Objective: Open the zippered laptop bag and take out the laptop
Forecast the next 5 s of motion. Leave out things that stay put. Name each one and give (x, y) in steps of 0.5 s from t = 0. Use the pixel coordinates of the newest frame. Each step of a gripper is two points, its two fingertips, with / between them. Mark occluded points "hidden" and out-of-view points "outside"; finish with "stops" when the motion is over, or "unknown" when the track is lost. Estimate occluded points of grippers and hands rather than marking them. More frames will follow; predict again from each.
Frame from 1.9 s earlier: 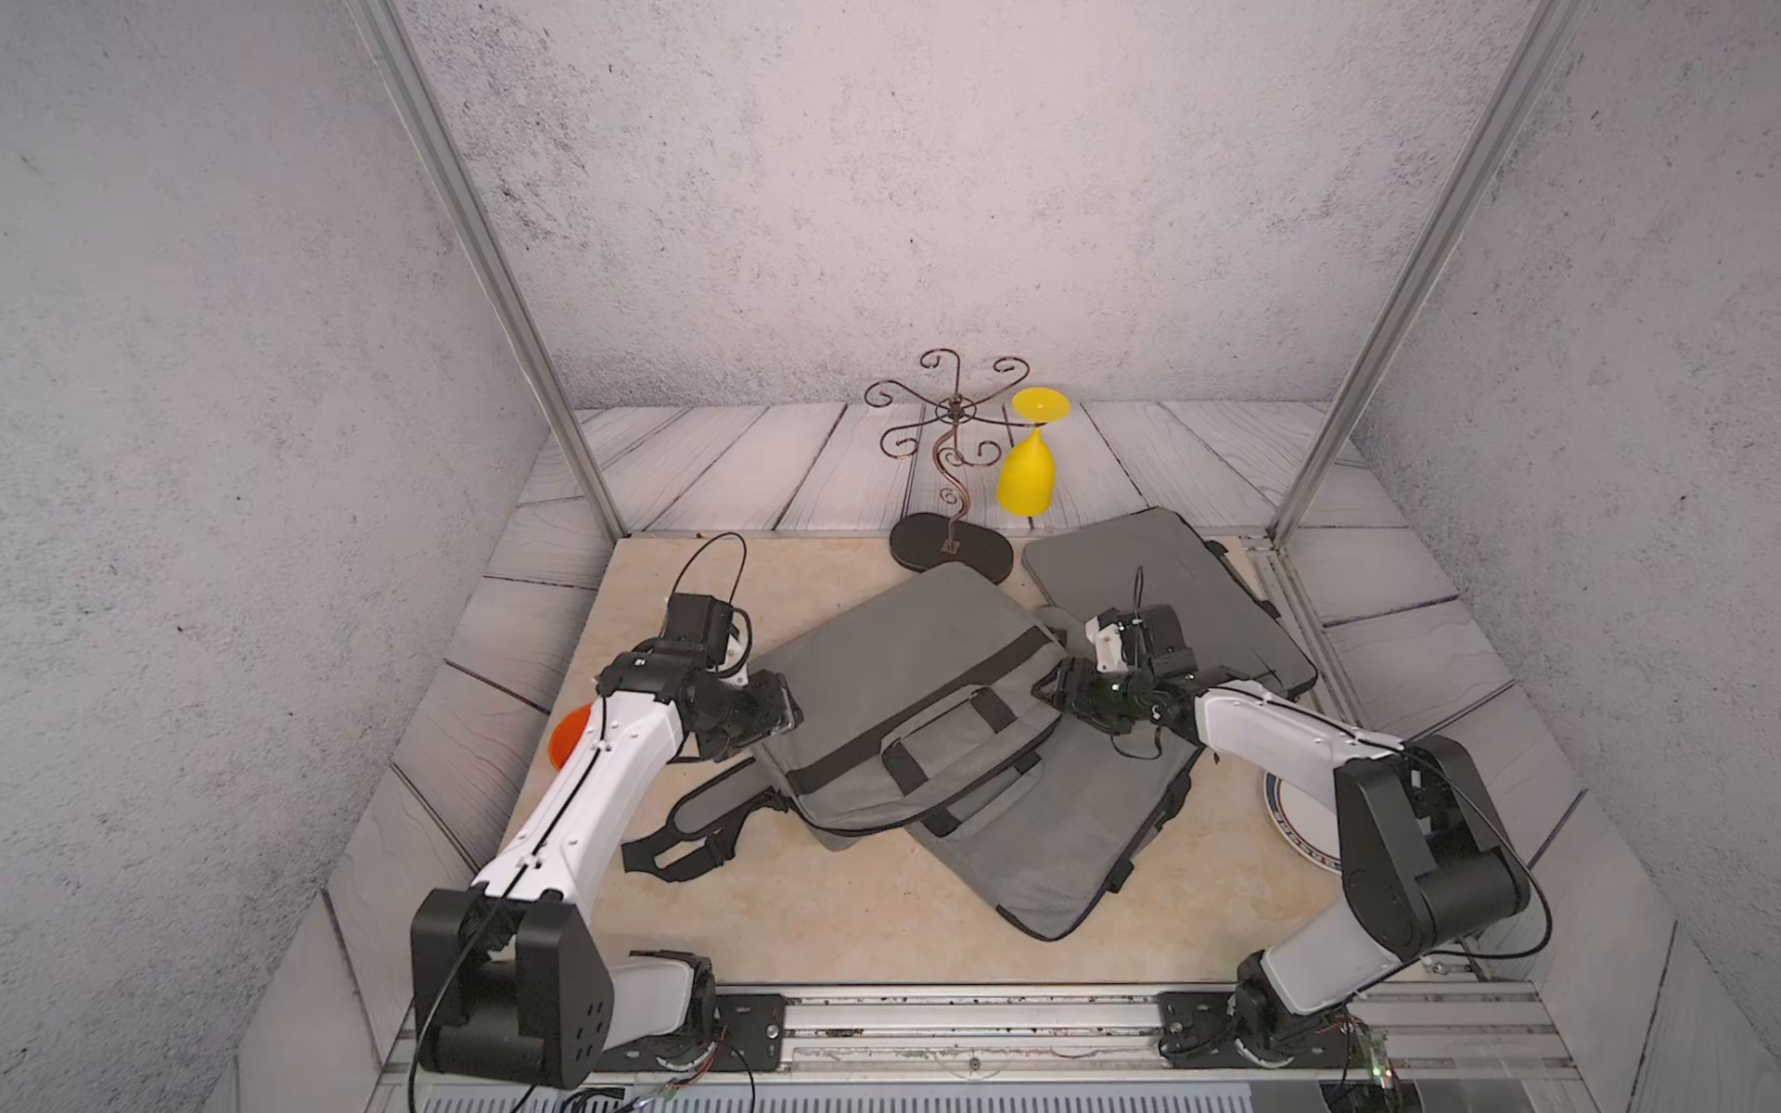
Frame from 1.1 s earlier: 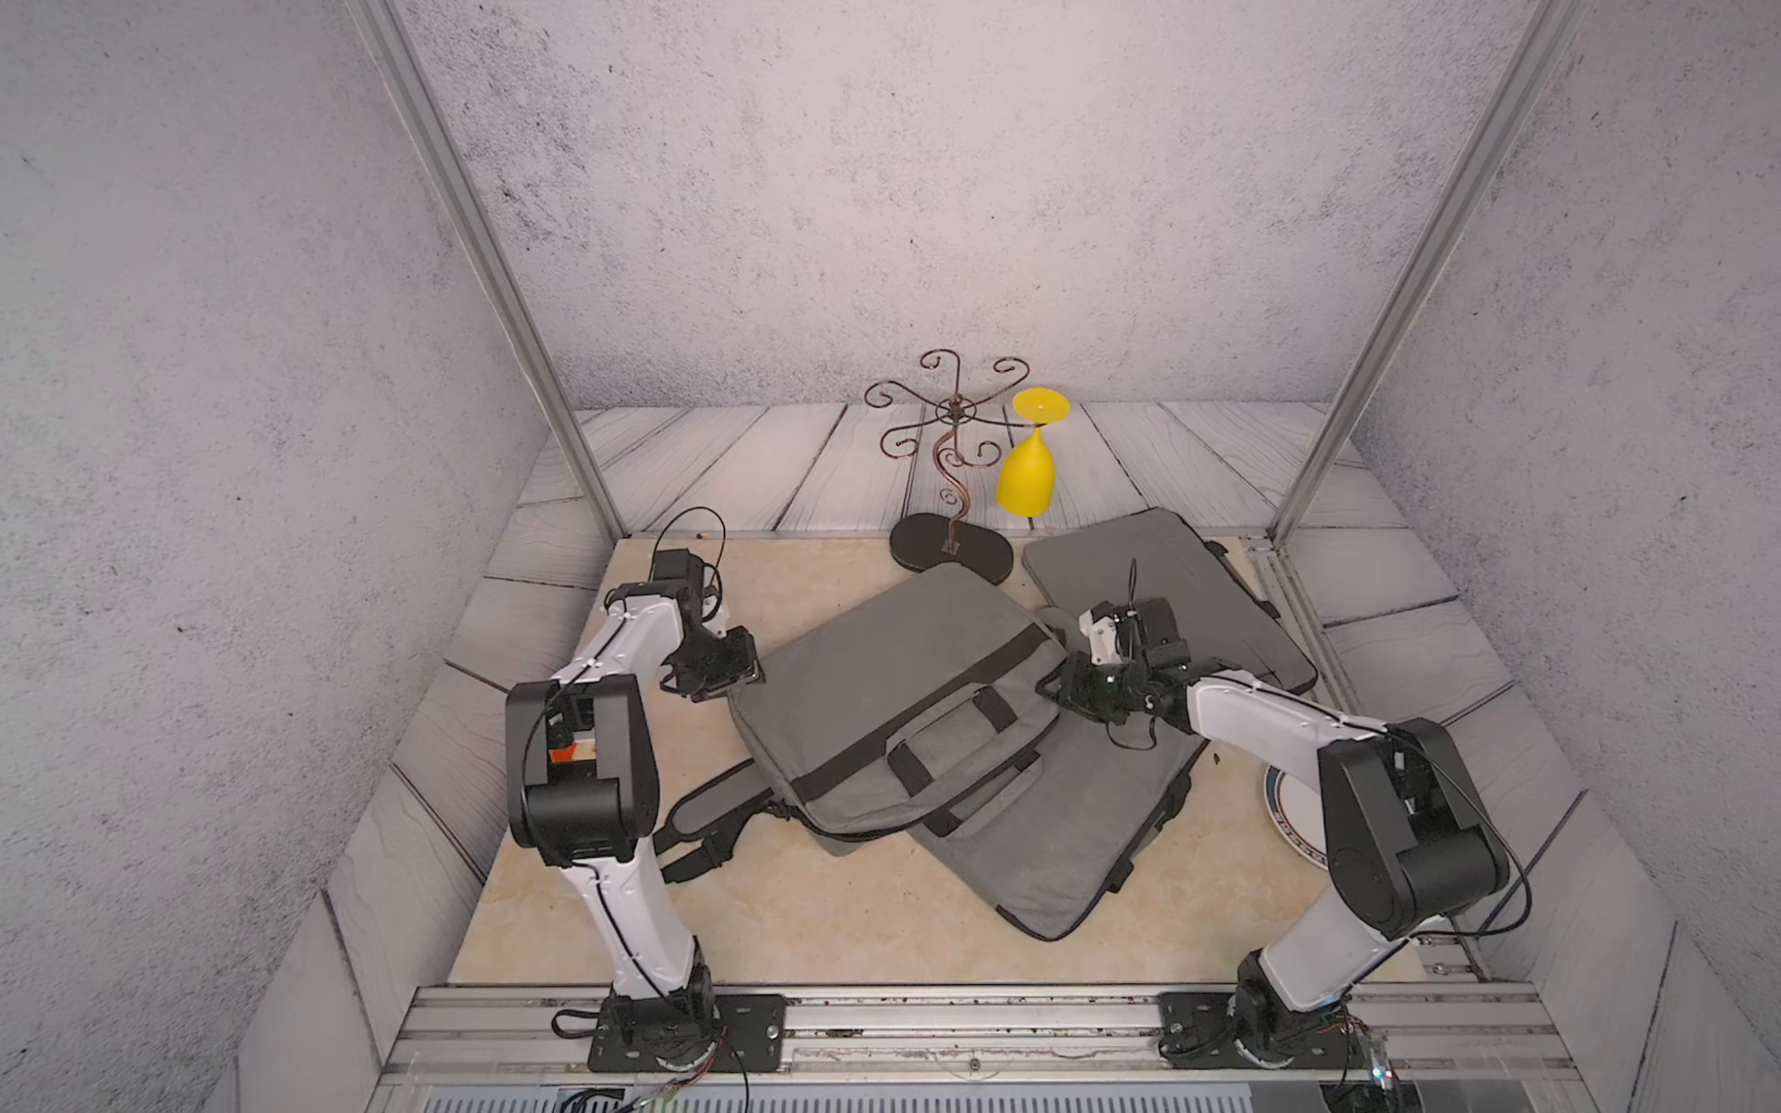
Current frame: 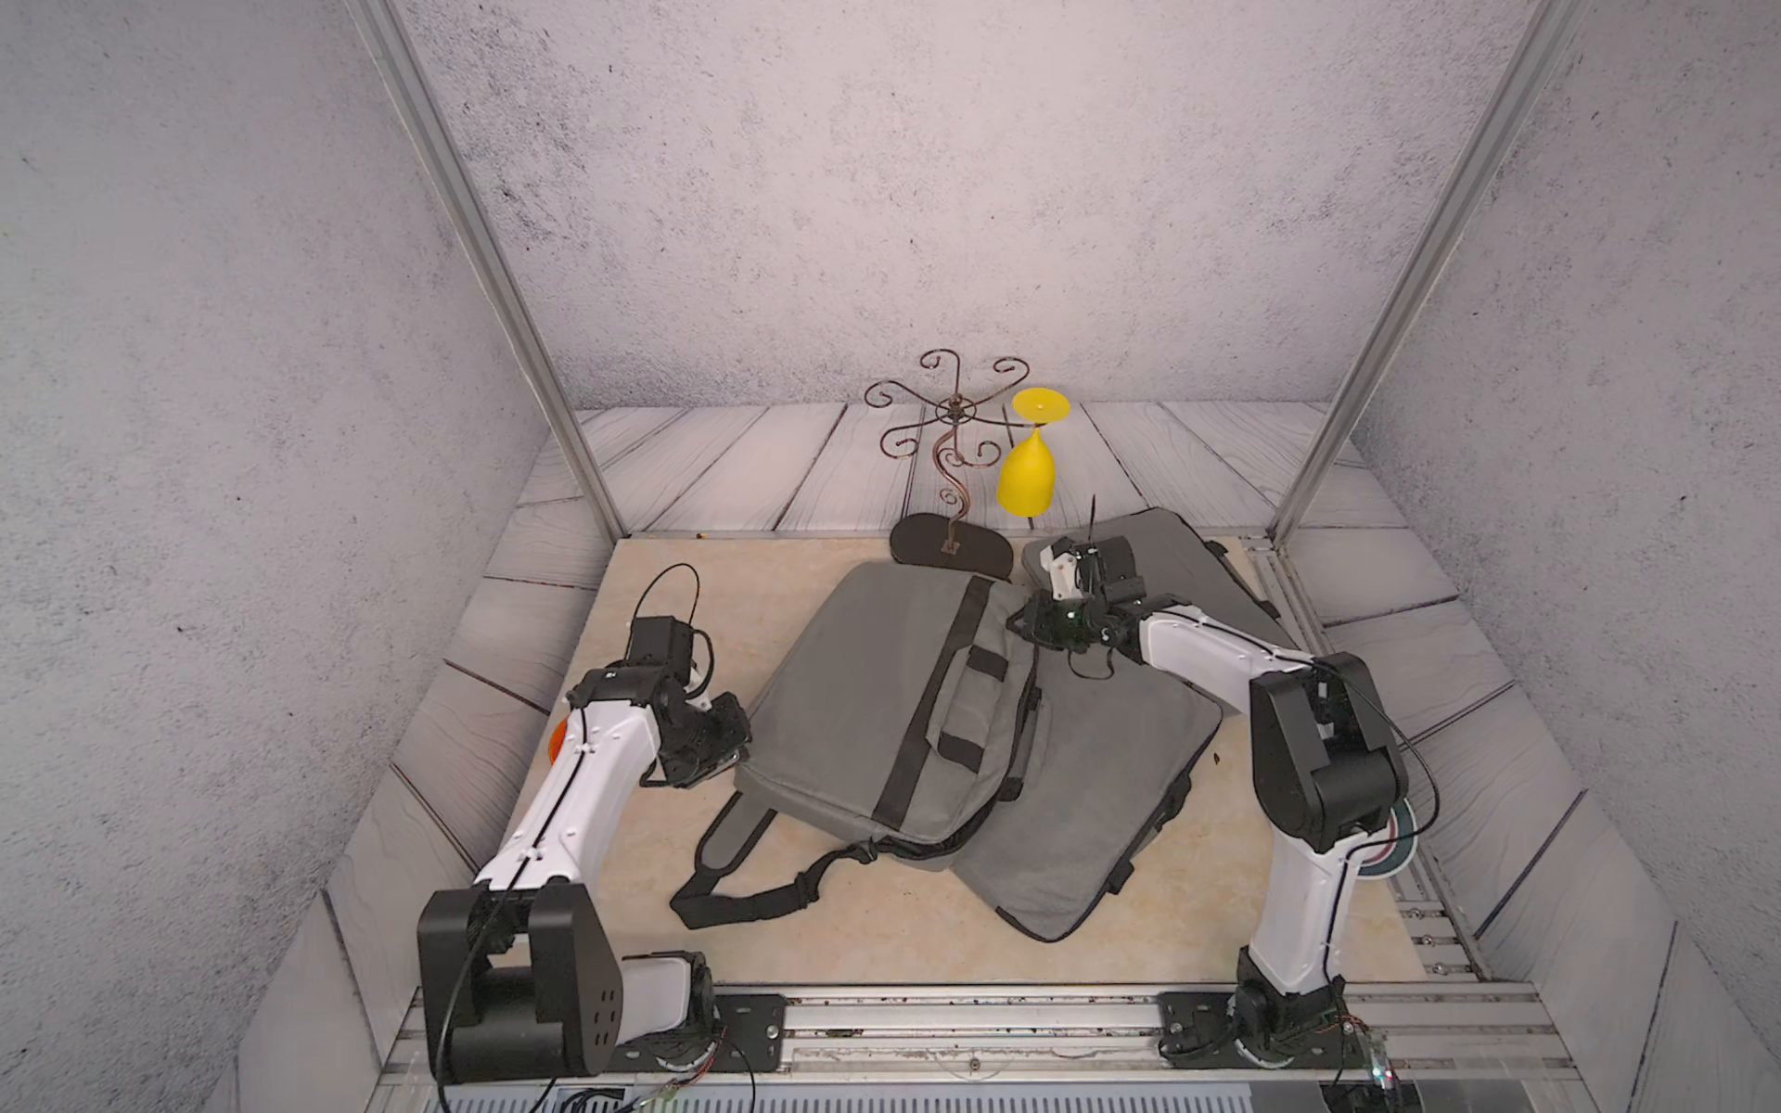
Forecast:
grey laptop bag with shoulder strap: (890, 704) (857, 715) (856, 716) (854, 718) (854, 718) (854, 718) (844, 711) (833, 699) (826, 687) stops
robot's left gripper: (744, 757)/(746, 756) (717, 795)/(719, 794) (706, 784)/(744, 765) (811, 714)/(858, 713) (928, 721)/(970, 737) (951, 743)/(986, 762) (946, 740)/(947, 741) (924, 687)/(925, 688) (906, 654)/(908, 655) (893, 639)/(894, 639) (898, 641)/(899, 641)
robot's right gripper: (1004, 622)/(1009, 624) (949, 618)/(954, 619) (935, 611)/(967, 614) (1006, 602)/(1044, 606) (1061, 657)/(1103, 668) (1065, 678)/(1107, 692) (1062, 678)/(1101, 695) (1053, 659)/(1082, 680) (988, 643)/(1007, 664) (890, 658)/(906, 679) (851, 672)/(869, 693)

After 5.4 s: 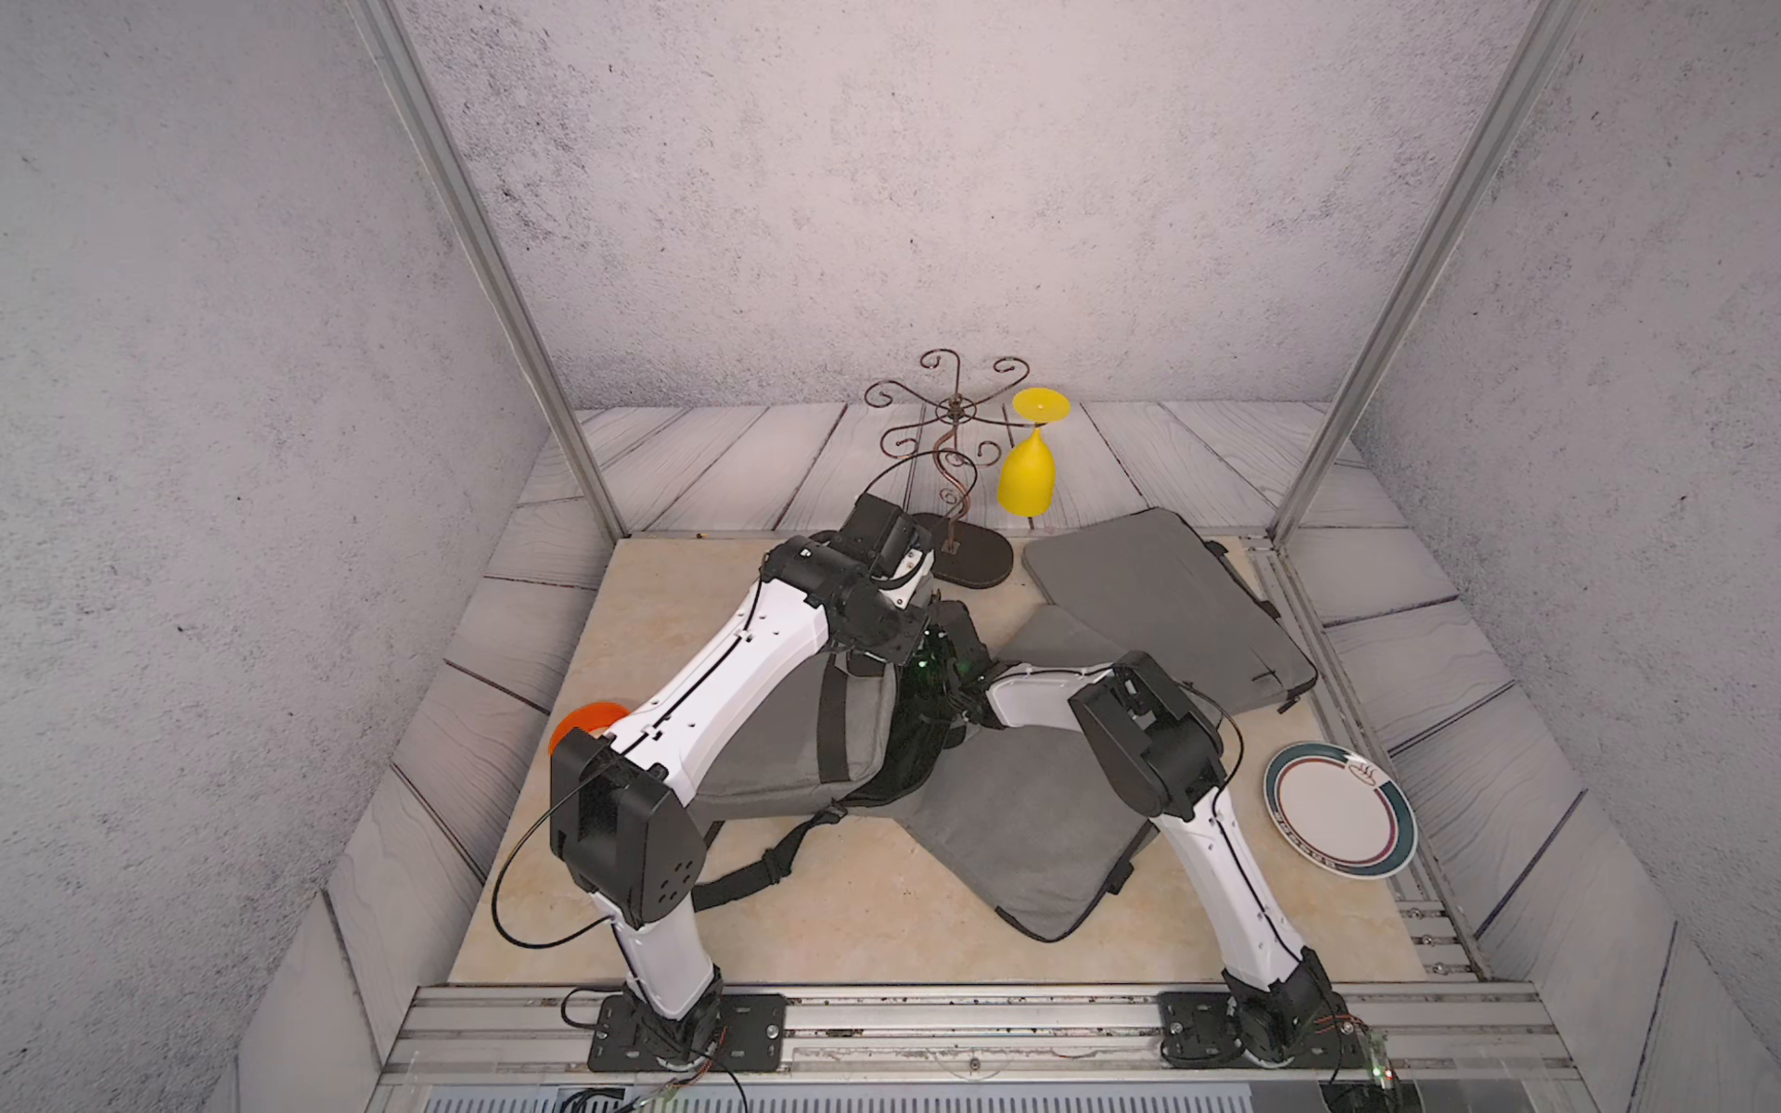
grey laptop bag with shoulder strap: (821, 679) (818, 682) (818, 682) (823, 677) (824, 672) (820, 669) (821, 671) (825, 682) (819, 684) (806, 681) (780, 665)
silver laptop: hidden hidden (840, 693) (880, 684) (880, 690) (949, 672) (1030, 654) (1109, 652) (1107, 667) stops
robot's left gripper: (902, 641)/(903, 642) (898, 647)/(899, 647) (890, 637)/(891, 637) (895, 641)/(897, 641) (922, 643)/(923, 644) (908, 637)/(910, 637) (896, 648)/(902, 650) (906, 677)/(941, 693) (905, 720)/(944, 743) (880, 709)/(911, 738) (873, 724)/(875, 726)
robot's right gripper: (828, 673)/(844, 693) (829, 671)/(832, 676) (872, 669)/(875, 675) (915, 672)/(918, 678) (900, 689)/(904, 693) (971, 670)/(974, 675) (1064, 654)/(1067, 659) (1142, 660)/(1145, 666) (1136, 681)/(1139, 688) stops

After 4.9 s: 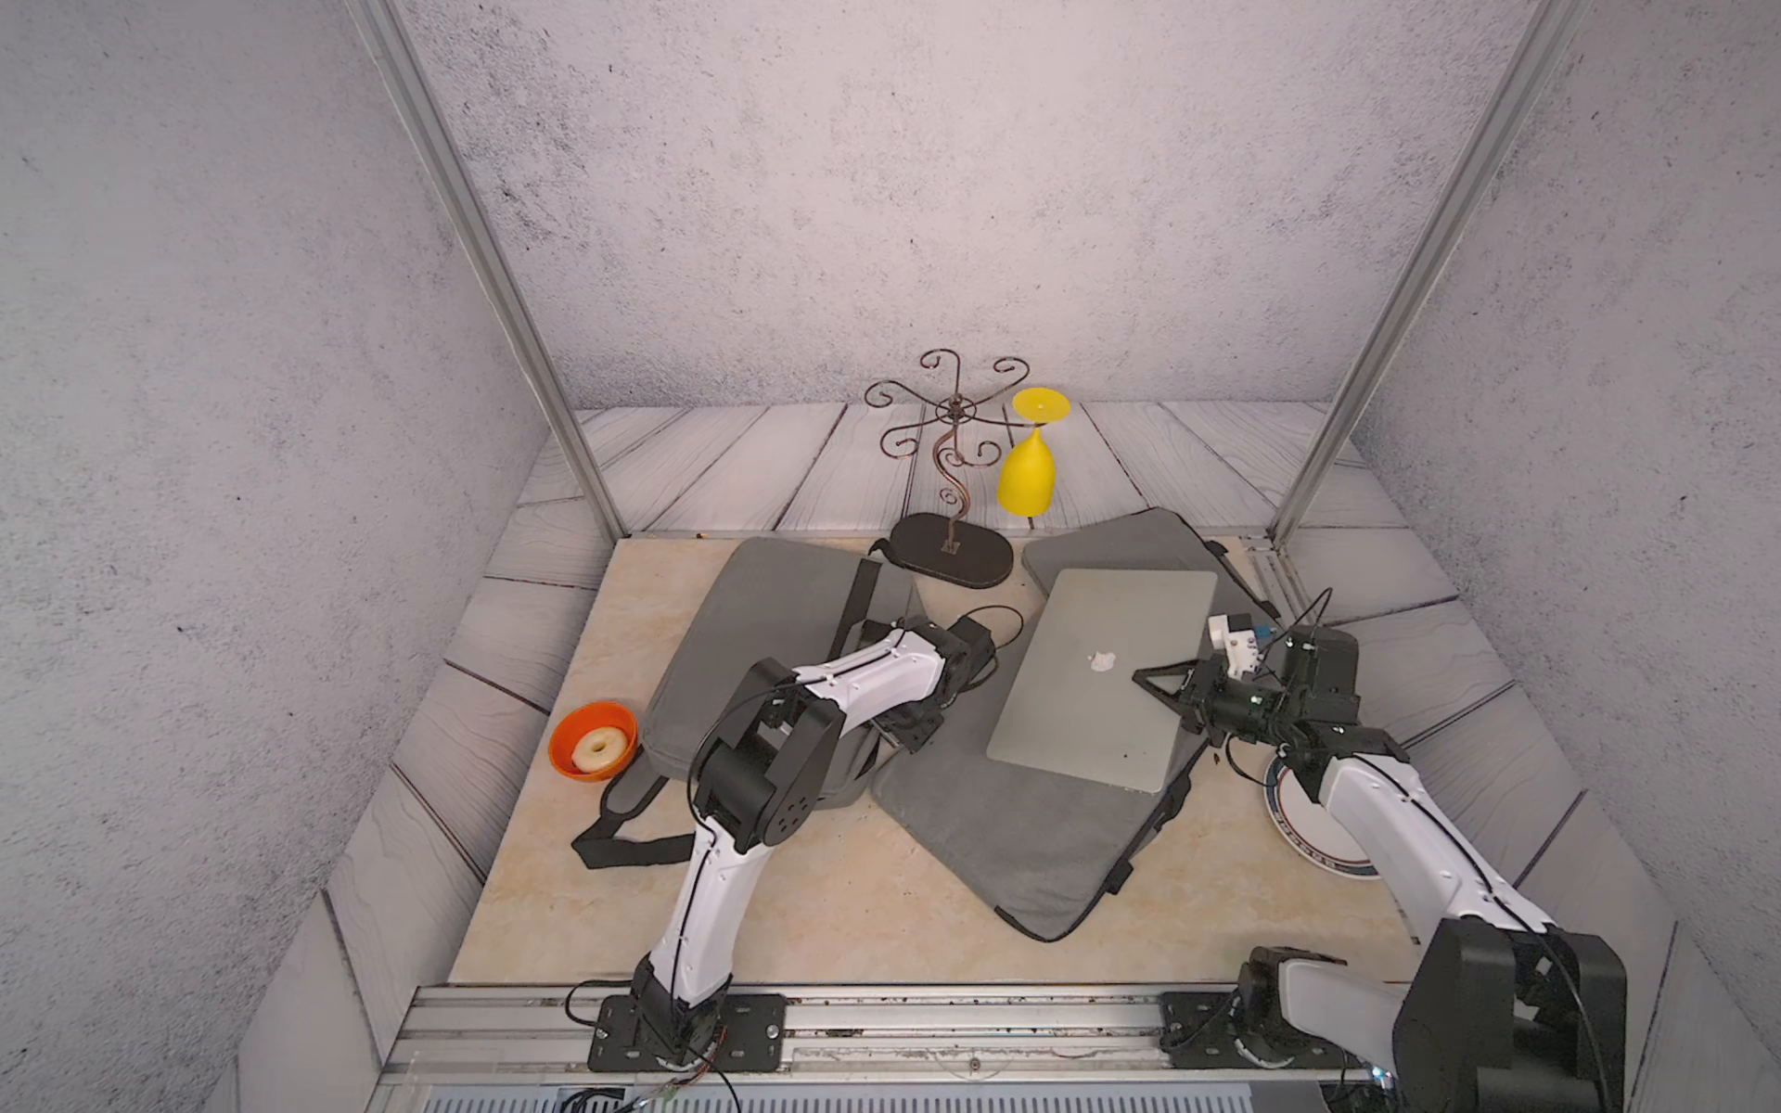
grey laptop bag with shoulder strap: (782, 668) (774, 654) (760, 624) (739, 612) (711, 609) (703, 609) stops
silver laptop: (1105, 671) (1105, 671) (1103, 675) (1102, 671) (1100, 673) (1087, 673) (1074, 673) (1044, 703) (996, 760) (924, 824) (846, 832)
robot's left gripper: (872, 720)/(881, 730) (875, 695)/(876, 696) (856, 645)/(857, 646) (827, 636)/(828, 637) (802, 633)/(802, 634) (790, 634)/(790, 634) (784, 633)/(788, 640) (781, 630)/(804, 651) (803, 671)/(843, 679) (814, 716)/(858, 710) (810, 712)/(854, 705)
robot's right gripper: (1136, 675)/(1139, 681) (1136, 675)/(1139, 681) (1135, 676)/(1138, 682) (1134, 671)/(1137, 677) (1134, 675)/(1136, 681) (1131, 676)/(1134, 682) (1113, 678)/(1116, 683) (1082, 688)/(1084, 693) (1035, 754)/(1038, 758) (955, 816)/(959, 818) (874, 828)/(879, 830)

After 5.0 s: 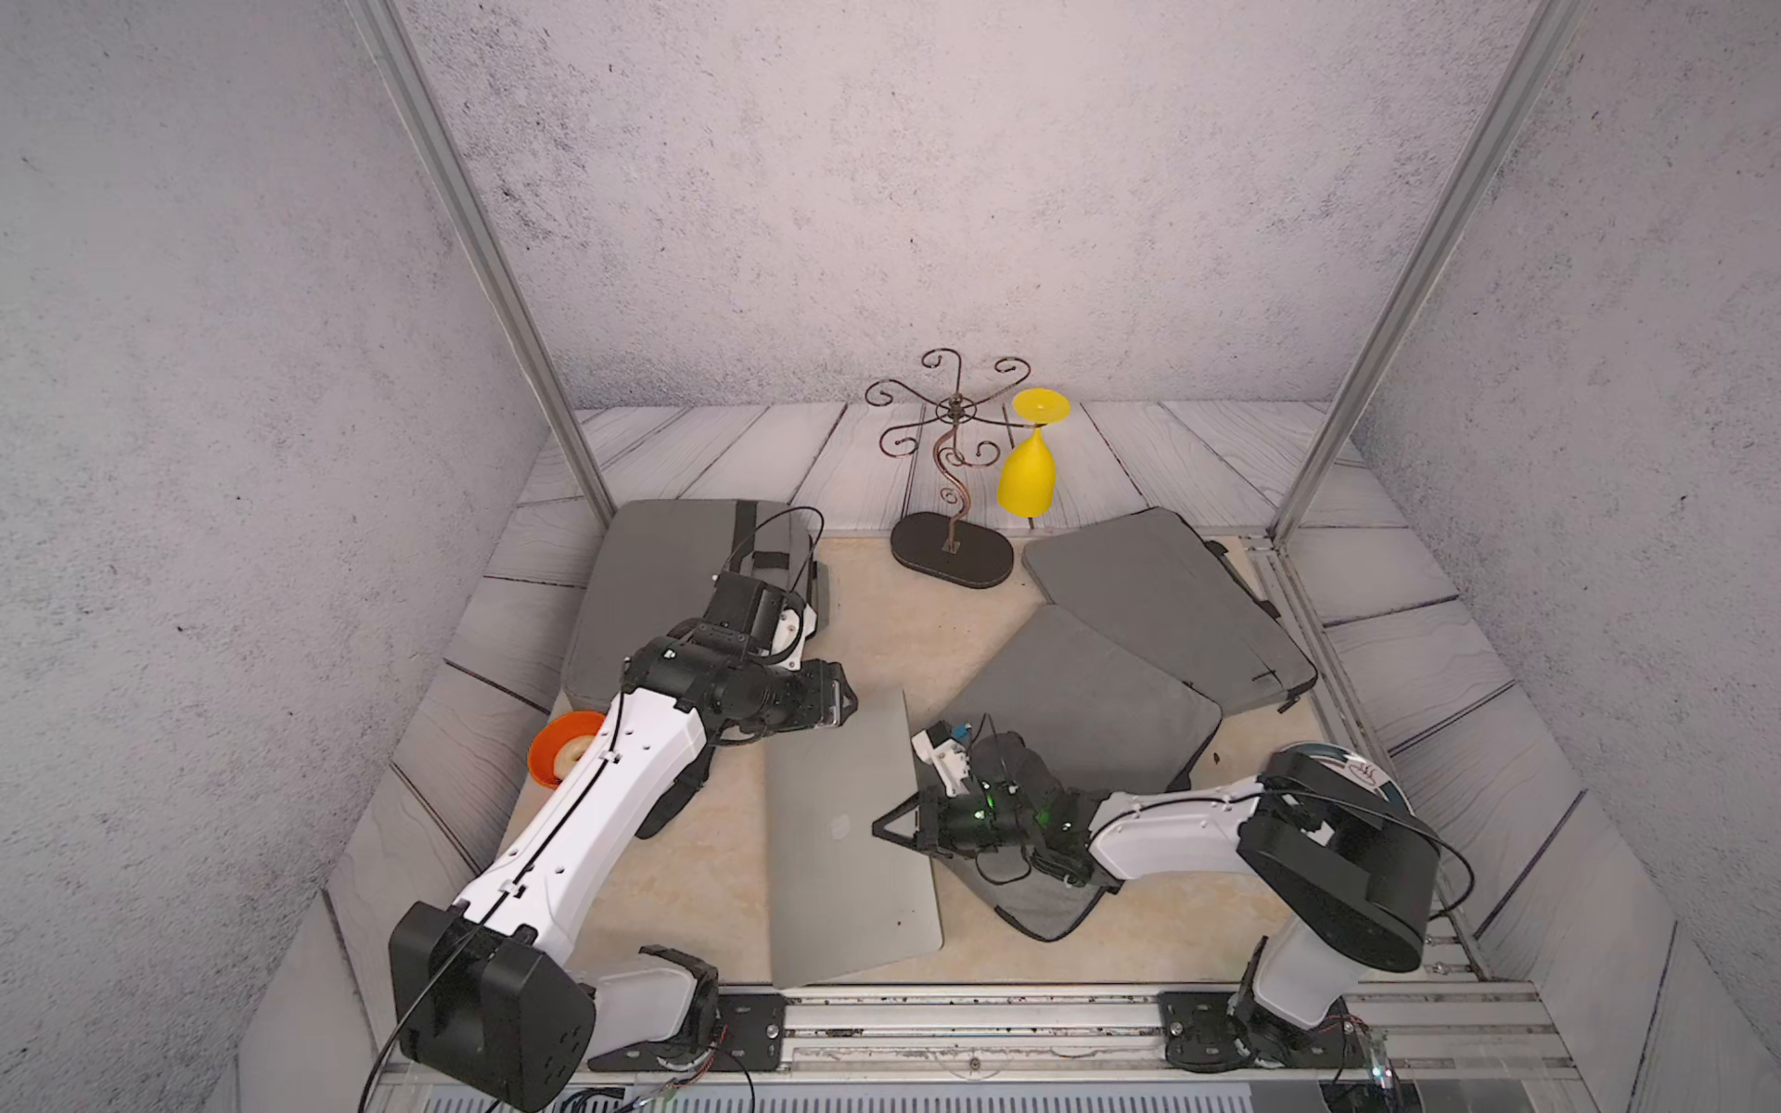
silver laptop: (846, 832) (796, 826) (776, 832) stops
robot's left gripper: (810, 712)/(854, 705) (812, 716)/(858, 706) (815, 723)/(861, 712) (810, 730)/(857, 720) (808, 740)/(854, 729) (810, 747)/(855, 735) (844, 768)/(886, 752) (860, 775)/(901, 762) (875, 780)/(907, 771) (892, 783)/(895, 783) (891, 744)/(894, 744)
robot's right gripper: (874, 828)/(879, 830) (822, 823)/(827, 826) (795, 830)/(802, 835) (800, 841)/(821, 851) (816, 839)/(853, 848) (872, 790)/(915, 795) (1049, 743)/(1101, 757) (1118, 772)/(1186, 797) (1111, 798)/(1165, 828) (1118, 809)/(1138, 821) (1121, 796)/(1127, 800)

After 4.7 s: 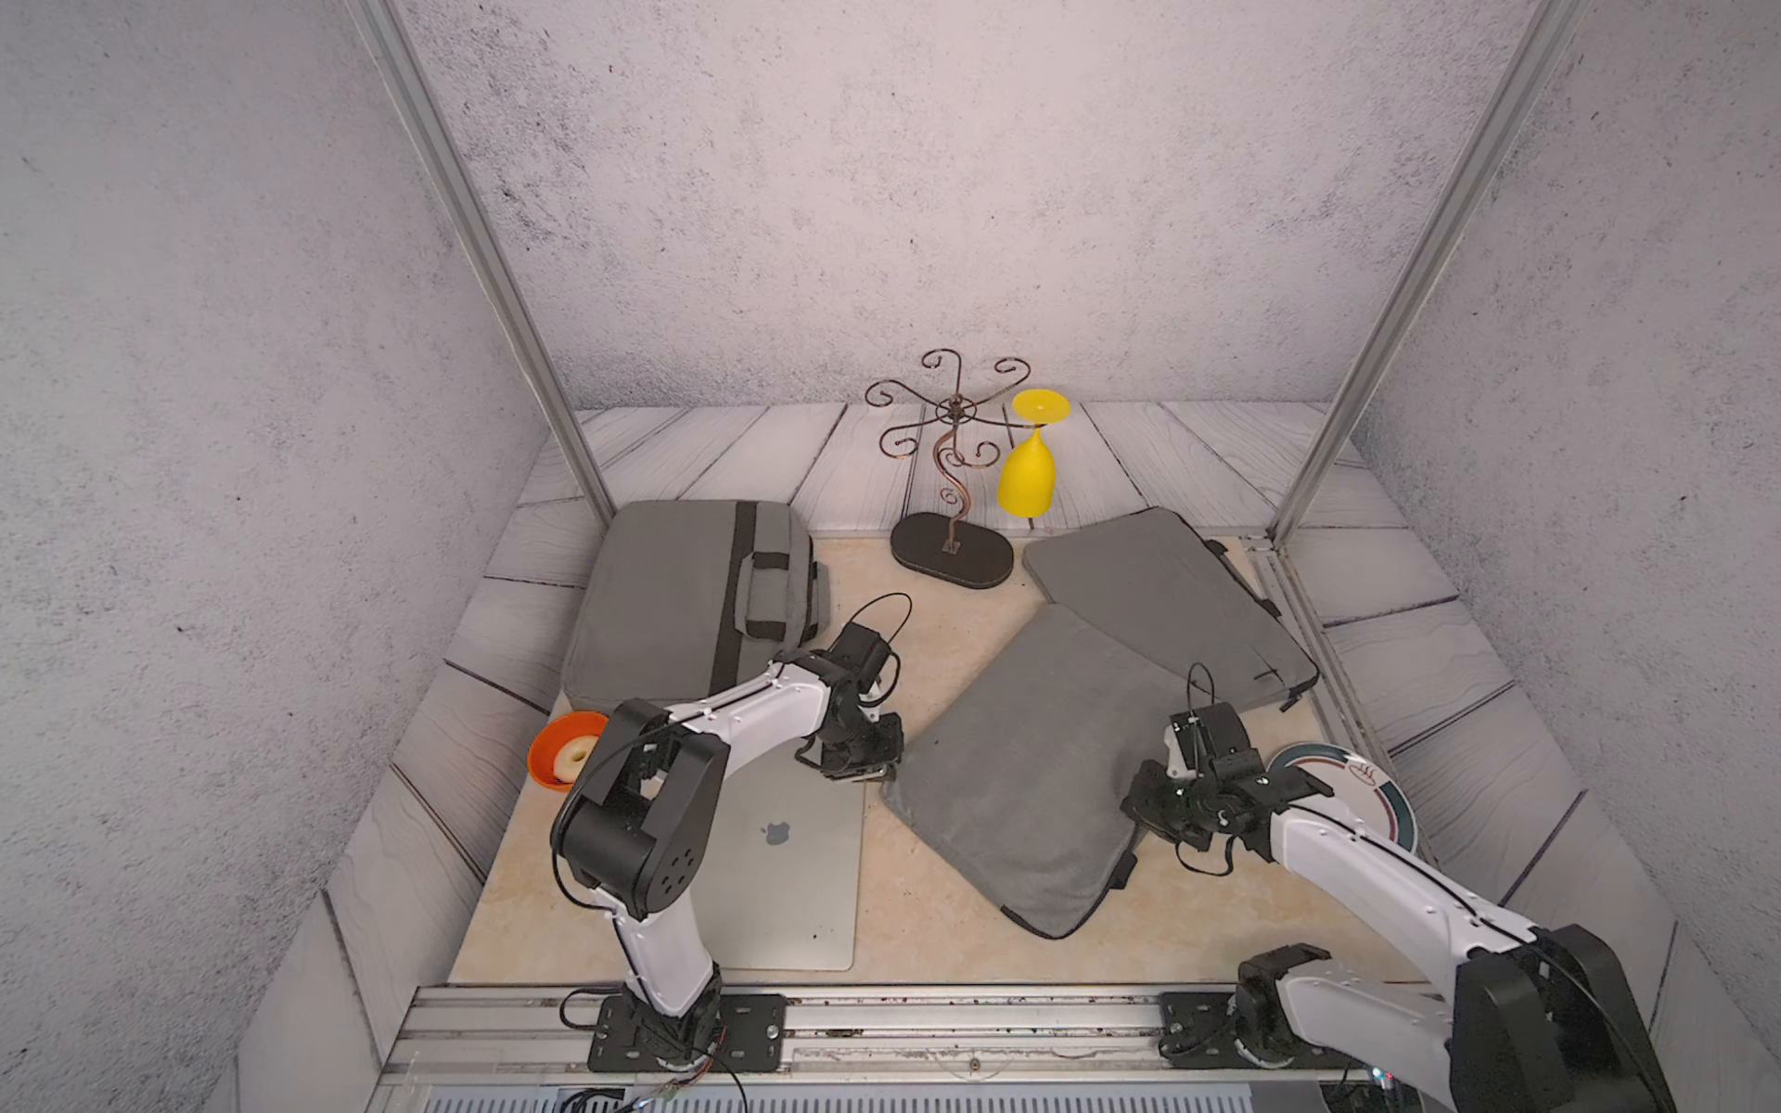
plain grey zippered laptop bag: (1052, 765) (1038, 743) (1008, 715) (985, 696) (987, 698) (991, 701) (991, 701) (991, 701) (991, 701) (988, 693) (977, 676)
robot's left gripper: (892, 777)/(895, 777) (894, 710)/(897, 710) (887, 644)/(890, 644) (881, 609)/(883, 609) (883, 605)/(886, 605) (886, 591)/(915, 594) (944, 656)/(975, 678) (1012, 746)/(1027, 790) (1006, 761)/(1010, 797) (996, 754)/(997, 760) (968, 730)/(969, 735)
robot's right gripper: (1123, 806)/(1130, 811) (1111, 794)/(1117, 798) (1035, 777)/(1041, 780) (967, 760)/(979, 765) (956, 760)/(1001, 768) (1074, 751)/(1125, 741) (1116, 744)/(1170, 734) (1130, 739)/(1183, 735) (1130, 749)/(1183, 741) (1113, 750)/(1157, 758) (1111, 745)/(1139, 758)

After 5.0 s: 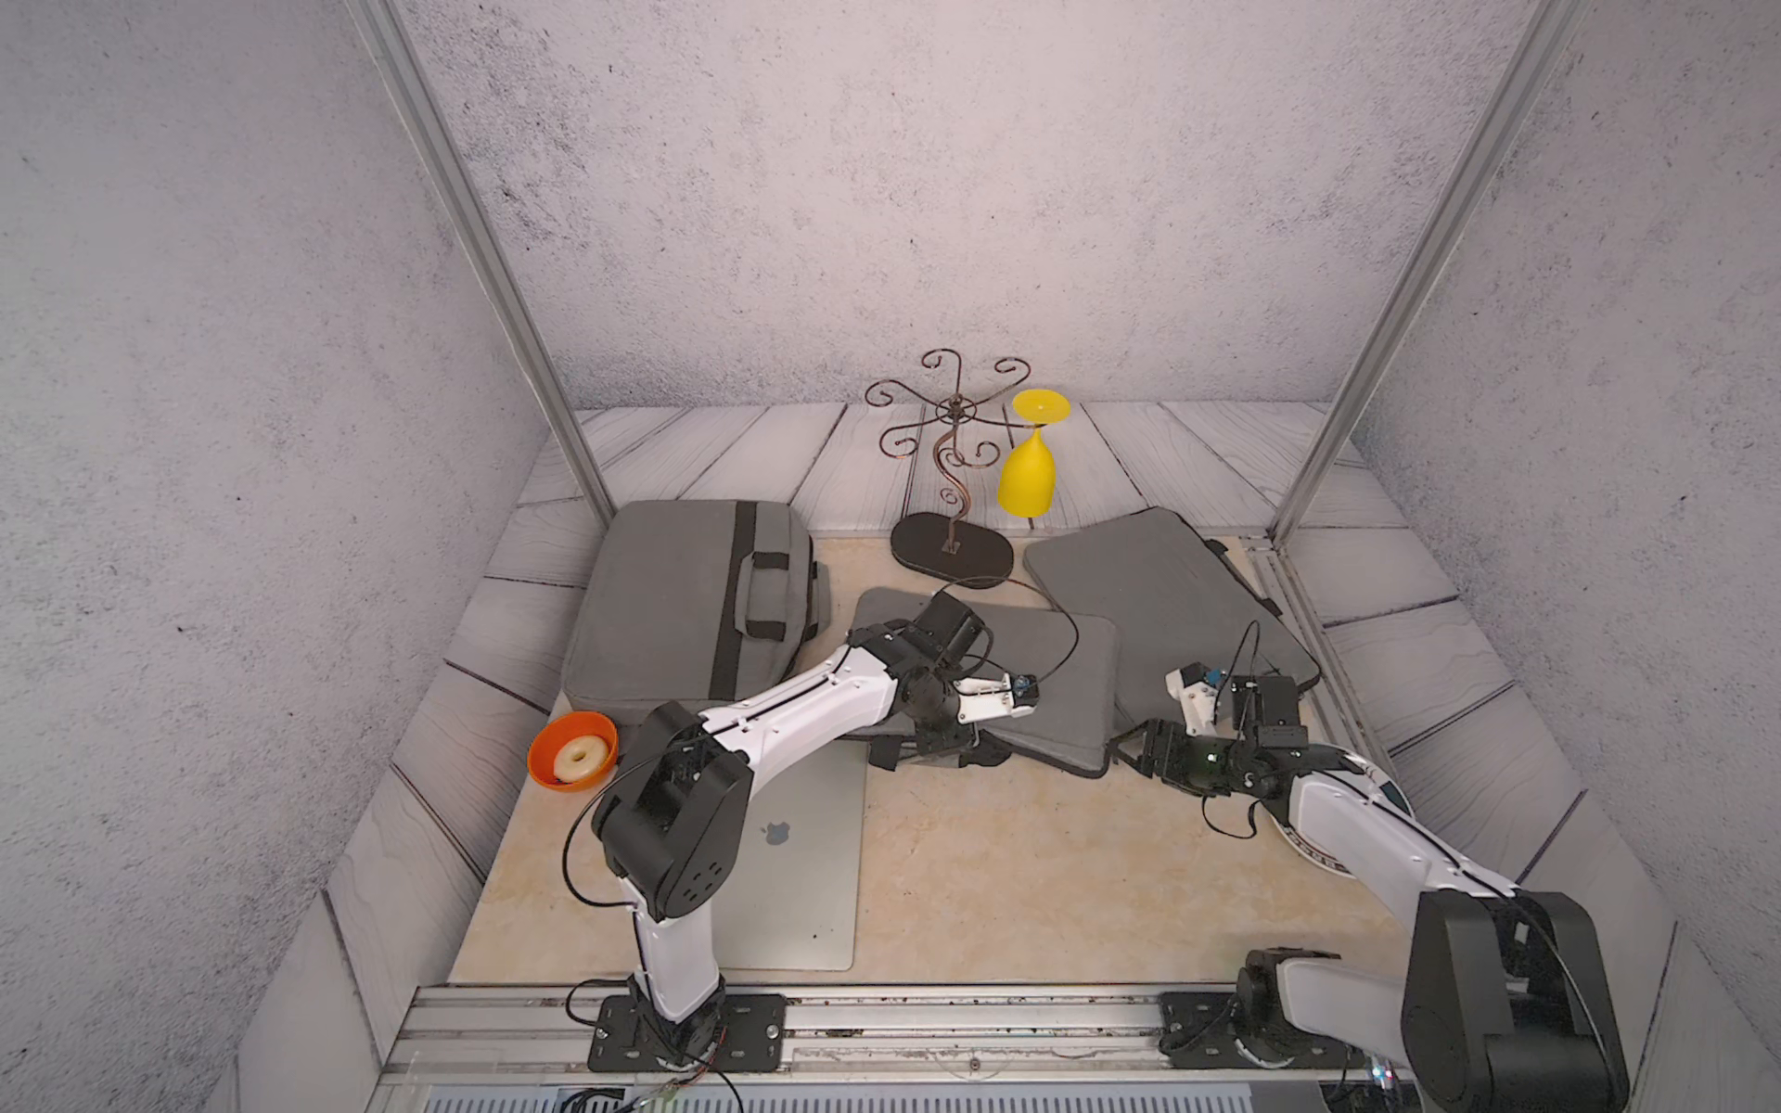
plain grey zippered laptop bag: (977, 676) (974, 671) (971, 661) (968, 654) (968, 654) (968, 654) (972, 660) (977, 671) (981, 689) (985, 713) (982, 715)
robot's left gripper: (968, 730)/(969, 735) (961, 722)/(961, 726) (953, 698)/(953, 703) (944, 687)/(944, 692) (940, 687)/(940, 692) (939, 688)/(939, 693) (939, 694)/(939, 699) (952, 716)/(954, 720) (972, 738)/(974, 741) (1012, 768)/(1014, 772) (975, 777)/(991, 799)
robot's right gripper: (1111, 745)/(1139, 758) (1116, 768)/(1136, 777) (1101, 761)/(1118, 765) (1084, 765)/(1104, 763) (1070, 745)/(1084, 740) (1070, 743)/(1078, 740) (1077, 749)/(1079, 749) (1078, 784)/(1080, 783) (1071, 801)/(1072, 800) stops

